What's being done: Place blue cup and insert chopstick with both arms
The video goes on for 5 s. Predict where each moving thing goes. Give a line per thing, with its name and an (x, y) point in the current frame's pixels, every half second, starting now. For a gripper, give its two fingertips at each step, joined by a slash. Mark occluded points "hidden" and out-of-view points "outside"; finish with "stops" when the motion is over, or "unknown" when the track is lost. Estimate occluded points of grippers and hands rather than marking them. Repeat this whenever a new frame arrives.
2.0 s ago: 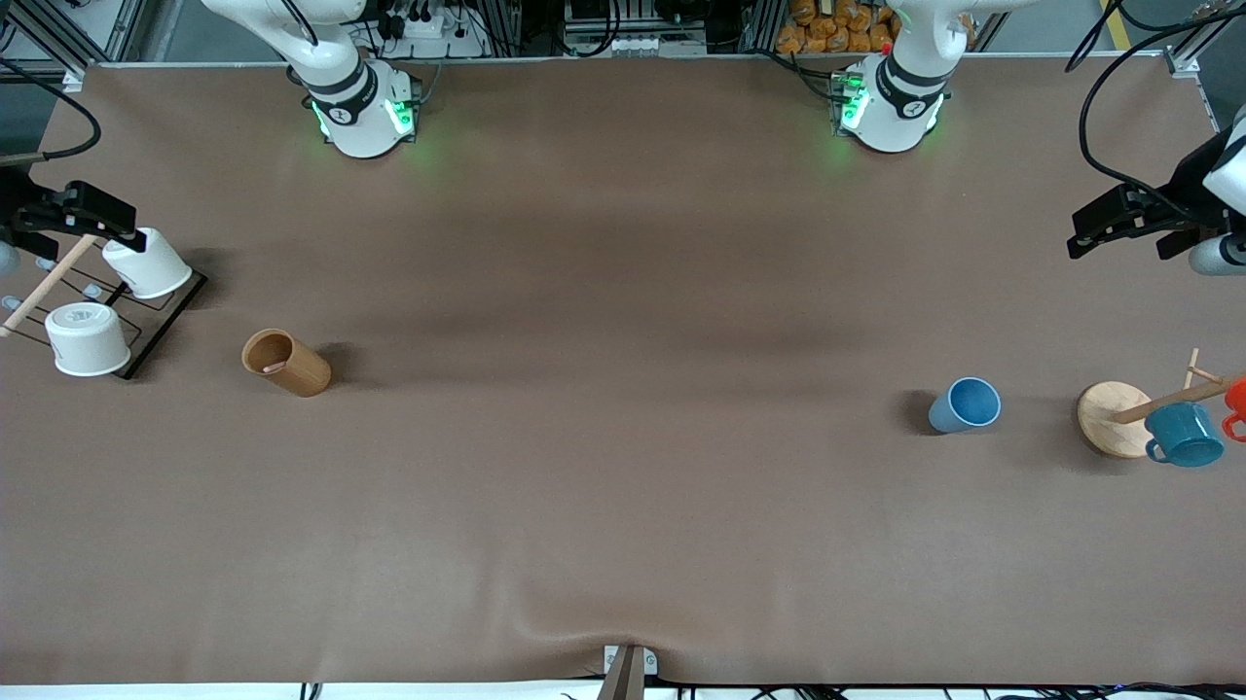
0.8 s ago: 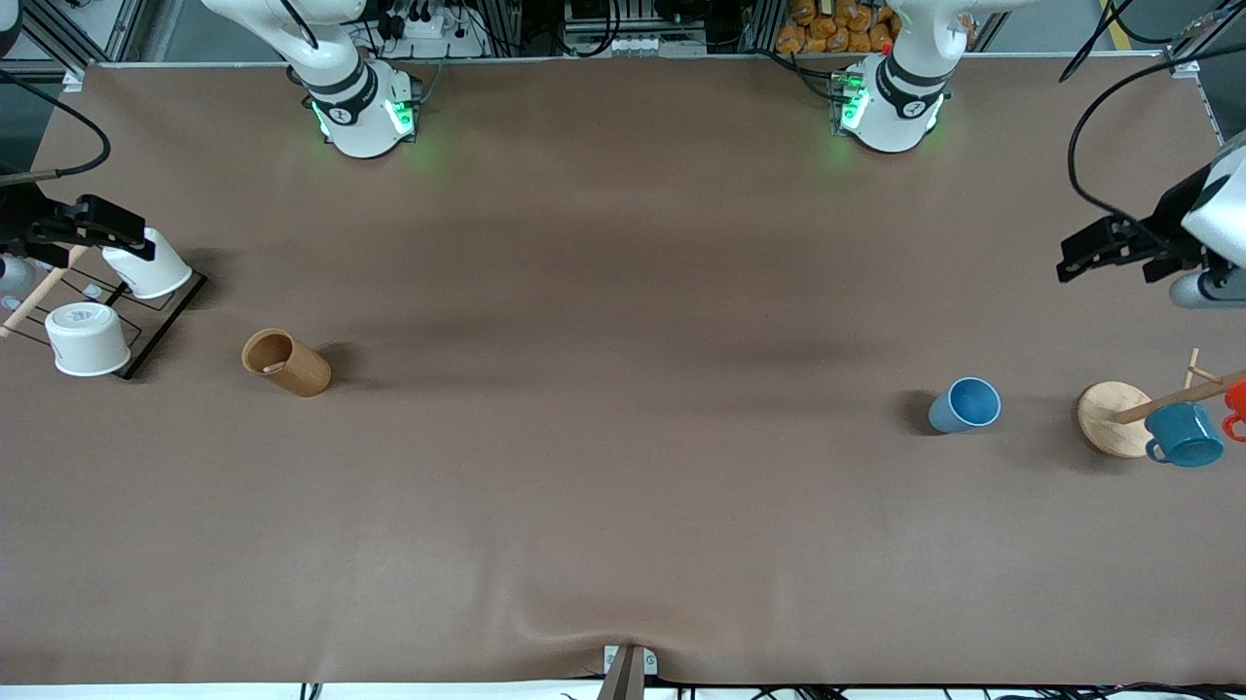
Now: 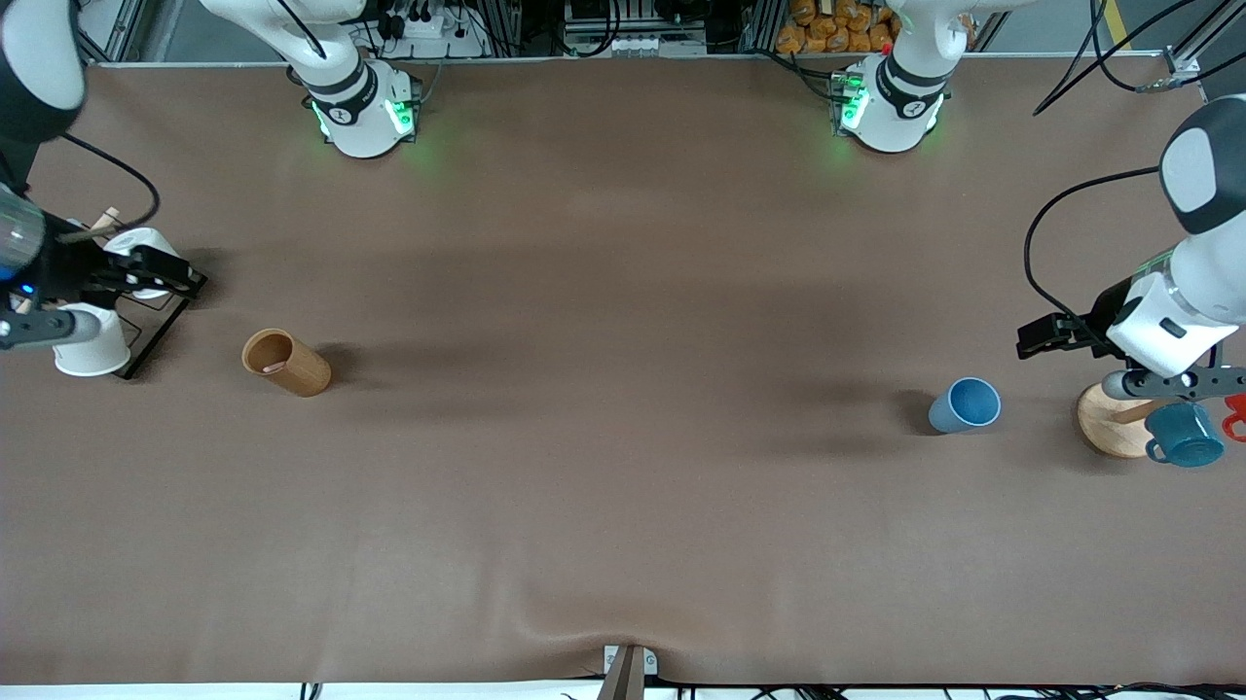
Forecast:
blue cup: (966, 404) (966, 404) (966, 404) (966, 404) (966, 404) (966, 404) (875, 395) (779, 386) (691, 375) (658, 358) (624, 340)
robot's left gripper: (1023, 352)/(1091, 350) (1007, 357)/(1072, 355) (1001, 375)/(1064, 372) (982, 395)/(1035, 392) (980, 398)/(1021, 395) (988, 404)/(994, 404) (938, 415)/(941, 416) (811, 401)/(814, 401) (704, 369)/(707, 369) (647, 338)/(650, 338) (634, 337)/(650, 338)
robot's right gripper: (114, 301)/(189, 291) (153, 340)/(224, 329) (187, 348)/(256, 342) (182, 381)/(255, 375) (210, 387)/(278, 383) (224, 378)/(289, 375) (232, 372)/(296, 370) (242, 367)/(292, 366) (247, 367)/(286, 366) (259, 366)/(266, 366) (247, 371)/(254, 371)

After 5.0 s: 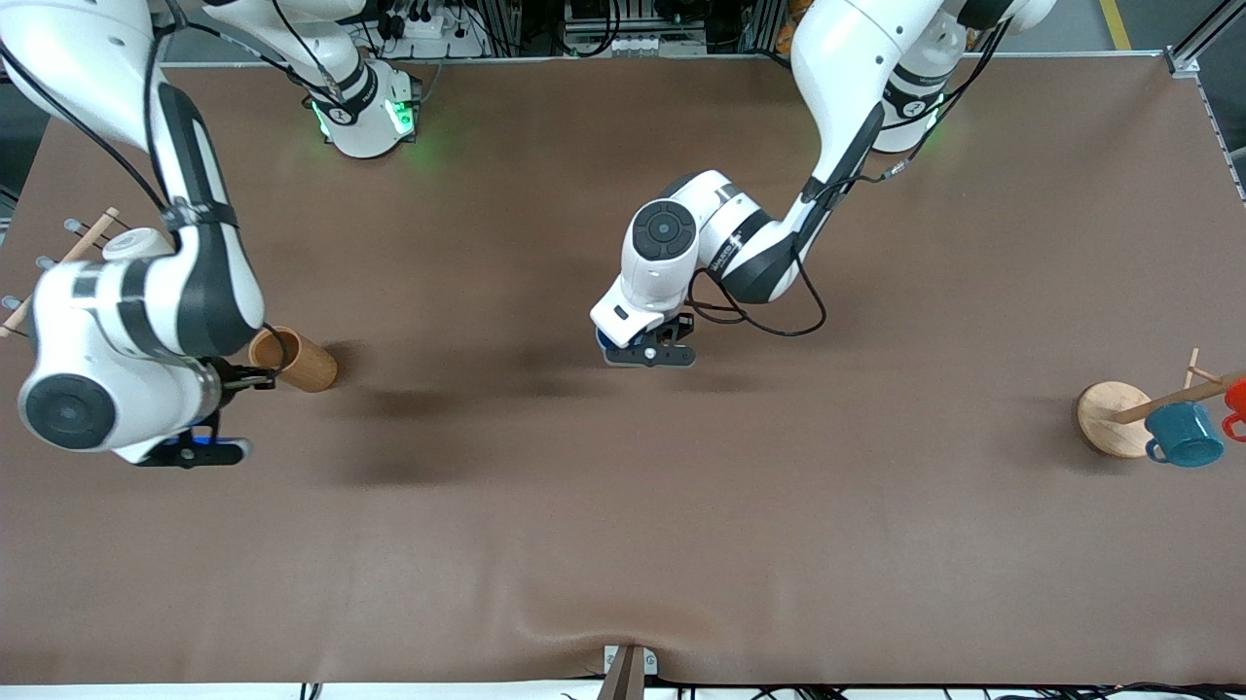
pink chopstick: (288, 371) (262, 369) (236, 366) (210, 364) (192, 364) (180, 364) (182, 364) (185, 364) (185, 365) (202, 362) (233, 357)
robot's left gripper: (632, 337)/(653, 338) (650, 333)/(709, 331) (779, 334)/(846, 318) (906, 334)/(973, 309) (1024, 310)/(1099, 289) (1055, 283)/(1134, 264) (1064, 271)/(1145, 253) (1054, 274)/(1133, 258) (1059, 280)/(1138, 264) (1074, 277)/(1155, 263) (1089, 275)/(1171, 264)
robot's right gripper: (243, 372)/(250, 372) (191, 361)/(200, 362) (164, 348)/(173, 349) (160, 349)/(168, 350) (126, 346)/(135, 347) (122, 346)/(130, 347) (125, 346)/(133, 347) (126, 346)/(134, 347) (126, 346)/(134, 347) (118, 341)/(127, 340) (169, 323)/(179, 321)

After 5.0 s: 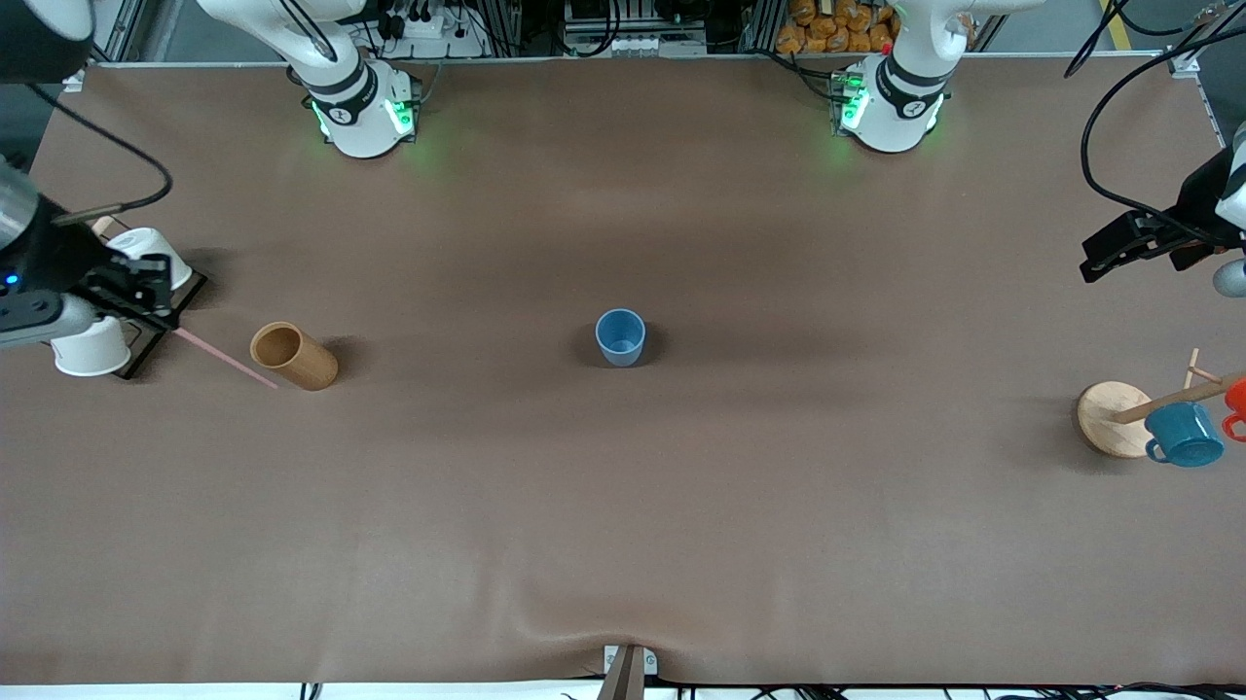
pink chopstick: (226, 358) (341, 340) (490, 310) (577, 298) (605, 303) (617, 316) (623, 327) (620, 337) (617, 347) stops
robot's right gripper: (165, 324)/(174, 322) (284, 305)/(293, 301) (458, 274)/(466, 271) (560, 264)/(567, 262) (590, 266)/(598, 265) (604, 282)/(611, 281) (616, 297)/(622, 296) (610, 312)/(621, 310) (580, 314)/(637, 307) (458, 323)/(528, 325) (312, 354)/(385, 359)

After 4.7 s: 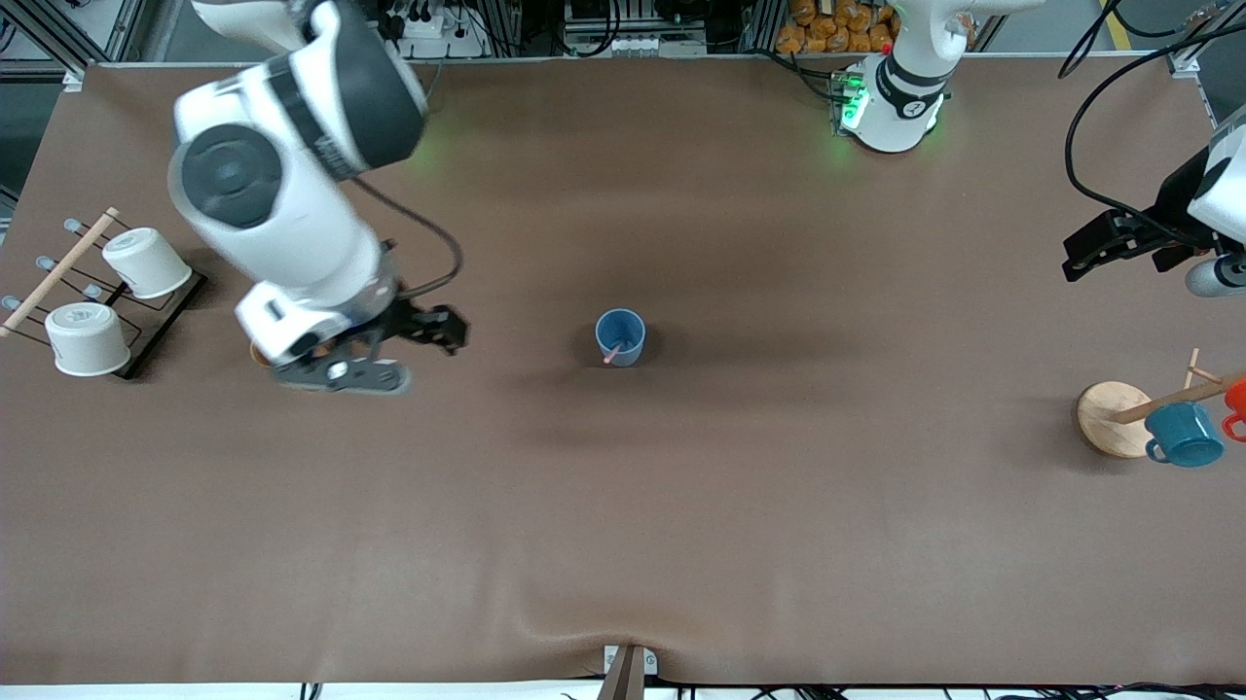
robot's left gripper: (1071, 274)/(1153, 265) (1071, 274)/(1153, 265) (1071, 274)/(1153, 265) (1073, 273)/(1155, 264) (1075, 271)/(1158, 262) (1068, 268)/(1151, 259) (1040, 261)/(1120, 256) (1043, 261)/(1122, 256) (1055, 259)/(1136, 254) stops
robot's right gripper: (379, 342)/(451, 347) (256, 348)/(330, 352) (152, 323)/(228, 325) (82, 271)/(161, 276) (15, 227)/(94, 234) (44, 195)/(119, 201) (35, 212)/(115, 213) (31, 216)/(114, 218) stops

